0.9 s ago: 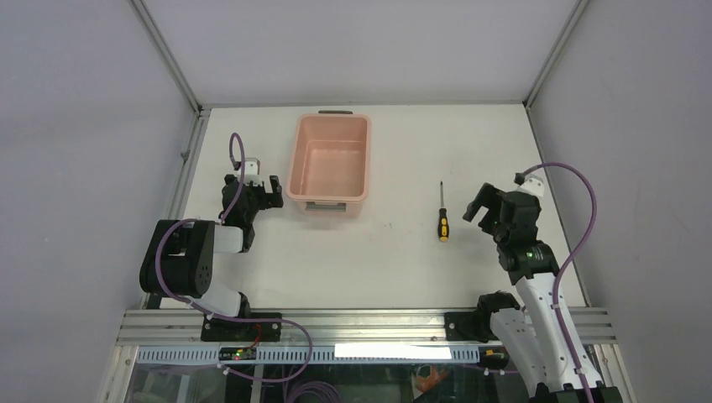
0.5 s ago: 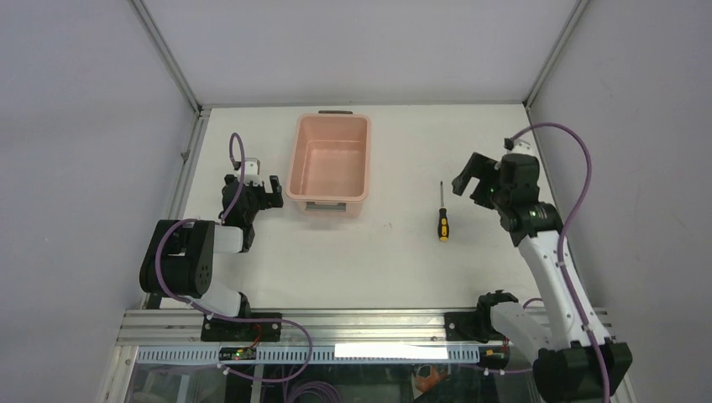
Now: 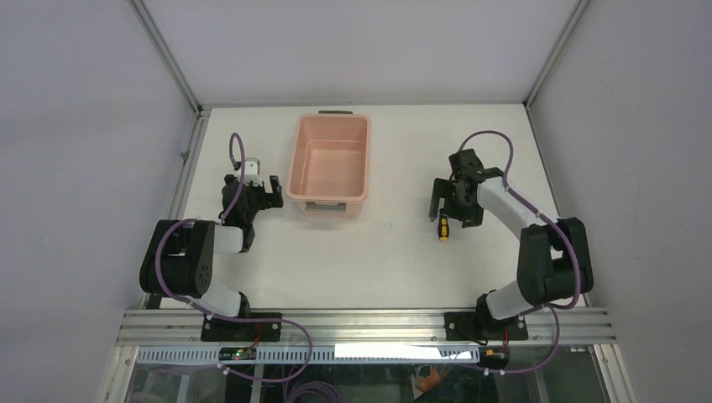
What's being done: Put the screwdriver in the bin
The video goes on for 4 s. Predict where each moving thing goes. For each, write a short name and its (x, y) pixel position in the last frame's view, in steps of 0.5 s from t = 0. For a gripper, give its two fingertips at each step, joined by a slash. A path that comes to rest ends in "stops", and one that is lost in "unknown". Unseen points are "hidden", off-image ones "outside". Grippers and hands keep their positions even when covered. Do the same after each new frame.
black and yellow screwdriver: (443, 212) (445, 210) (455, 170) (433, 134) (353, 132) (332, 170) hidden (328, 177) (328, 177)
robot's right gripper: (433, 219)/(462, 225) (445, 229)/(449, 229) (449, 192)/(458, 194) (428, 153)/(438, 154) (353, 151)/(362, 150) (332, 186)/(340, 185) (331, 196)/(340, 195) (321, 159)/(345, 155) (393, 115)/(430, 113)

